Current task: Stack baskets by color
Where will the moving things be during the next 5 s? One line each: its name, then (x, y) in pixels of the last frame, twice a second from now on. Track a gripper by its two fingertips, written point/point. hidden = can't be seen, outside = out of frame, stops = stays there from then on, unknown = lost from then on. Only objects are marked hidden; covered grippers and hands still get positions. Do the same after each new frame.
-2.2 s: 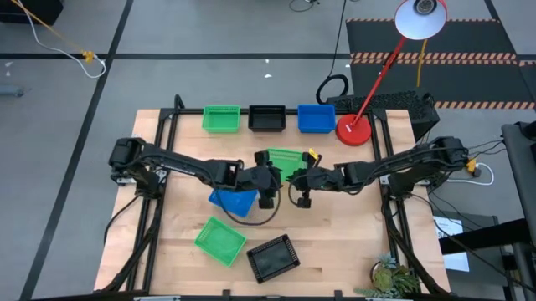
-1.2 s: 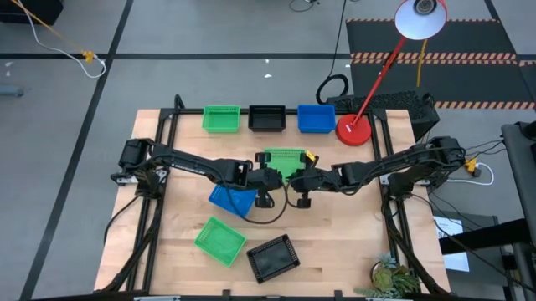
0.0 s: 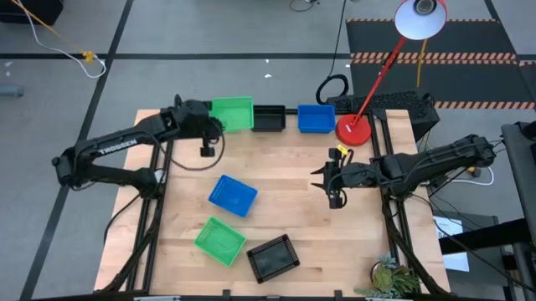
green basket: (231, 114) (225, 113) (222, 112) (221, 111) (220, 111) (220, 112) (220, 115) stops
robot's left gripper: (225, 129)/(225, 129) (216, 127)/(216, 127) (214, 126)/(214, 126) (215, 122)/(215, 123) (215, 122)/(215, 123) (215, 126)/(215, 126) (215, 127)/(215, 128) (209, 116)/(211, 125) (212, 125)/(213, 132) (214, 132)/(214, 132) (213, 132)/(213, 132)

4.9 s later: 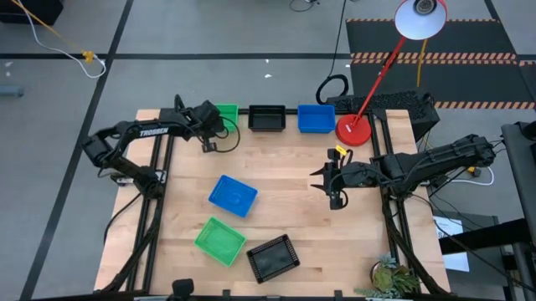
black basket: (273, 258) (273, 258) (273, 258) (273, 258) (273, 258) (272, 256) (274, 242) (275, 199) (272, 144) (268, 112) (267, 110)
robot's left gripper: (213, 130)/(213, 130) (217, 139)/(217, 139) (231, 166)/(231, 167) (230, 171)/(230, 172) stops
robot's right gripper: (310, 184)/(310, 175) (310, 184)/(310, 175) (301, 216)/(300, 207) (300, 256)/(296, 247) (297, 272)/(292, 262) (293, 267)/(290, 260) (291, 254)/(291, 253) (294, 213)/(294, 212) (290, 158)/(290, 158) (279, 123)/(279, 123) (276, 119)/(276, 118)

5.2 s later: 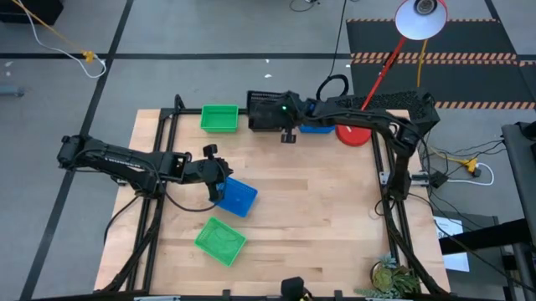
blue basket: (233, 196) (233, 196) (233, 196) (233, 196) (233, 196) (233, 196) (233, 196) (234, 191) (240, 184) (256, 177) (270, 173)
robot's left gripper: (233, 171)/(233, 172) (233, 171)/(233, 172) (233, 171)/(233, 172) (233, 171)/(233, 172) (233, 171)/(233, 173) (226, 190)/(225, 197) (217, 200)/(216, 209) (217, 200)/(216, 204) (225, 195)/(225, 196) (239, 186)/(239, 187) (255, 184)/(255, 185)
robot's right gripper: (278, 118)/(278, 118) (278, 121)/(278, 120) (279, 122)/(279, 121) (279, 122)/(279, 120) (277, 133)/(278, 126) (289, 176)/(289, 168) (302, 193)/(301, 185) (301, 193)/(300, 185) (293, 188)/(294, 180) (278, 192)/(279, 184) (272, 193)/(273, 186)

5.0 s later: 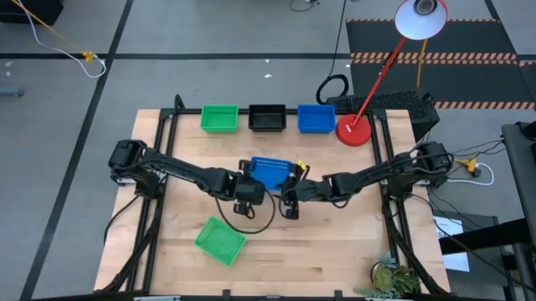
blue basket: (270, 173) (271, 173) (276, 168) (280, 164) (293, 137) (305, 114) (309, 113) (314, 111) (316, 111) (316, 113) (316, 116)
robot's left gripper: (254, 184)/(254, 185) (255, 183)/(255, 184) (257, 181)/(257, 185) (242, 169)/(245, 180) (235, 179)/(239, 190) (242, 187)/(245, 198) stops
robot's right gripper: (272, 193)/(273, 186) (275, 191)/(275, 185) (277, 187)/(277, 186) (286, 182)/(286, 182) (304, 147)/(304, 147) (318, 120)/(318, 119) (324, 105)/(324, 104) (325, 109)/(325, 108) (326, 114)/(326, 113) (326, 116)/(325, 115) (325, 119)/(324, 114)

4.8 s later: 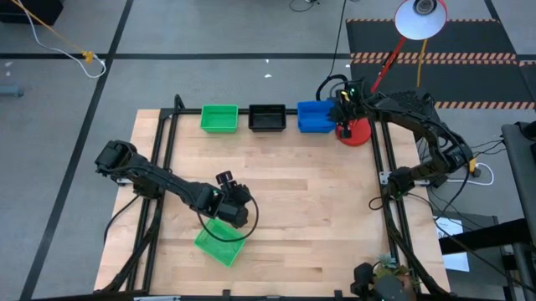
green basket: (220, 241) (220, 241) (220, 241) (220, 241) (221, 240) (222, 237) (224, 223) (227, 183) (225, 146) (221, 114) (216, 96)
robot's left gripper: (243, 188)/(247, 199) (242, 193)/(245, 204) (225, 225)/(224, 238) (205, 253)/(202, 263) (205, 247)/(203, 256) (204, 244)/(203, 247) (209, 235)/(209, 235) (215, 198)/(215, 198) (215, 162)/(215, 162) (210, 128)/(210, 128) (204, 109)/(204, 109)
robot's right gripper: (325, 117)/(325, 114) (324, 117)/(324, 109) (320, 142)/(320, 133) (314, 182)/(312, 172) stops

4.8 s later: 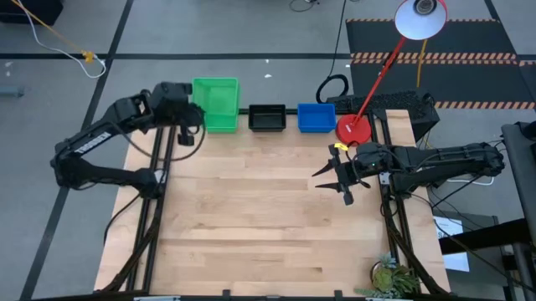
green basket: (215, 96) (218, 95) (220, 105) (220, 110) (219, 111) (219, 113) (219, 116) stops
robot's left gripper: (205, 113)/(205, 113) (207, 109)/(207, 109) (209, 117)/(209, 117) (211, 123)/(211, 123) (211, 126)/(211, 126) (210, 127)/(210, 128) (209, 124)/(209, 129) (209, 113)/(213, 123) (222, 157)/(222, 157) (222, 188)/(222, 189) (220, 199)/(220, 199)
robot's right gripper: (315, 185)/(313, 176) (315, 185)/(313, 176) (316, 186)/(313, 177) (316, 186)/(314, 177) (316, 186)/(314, 177) (316, 186)/(314, 177) (316, 186)/(314, 177) (315, 181)/(313, 172) (313, 178)/(313, 177) (319, 182)/(319, 182) (325, 188)/(325, 188)

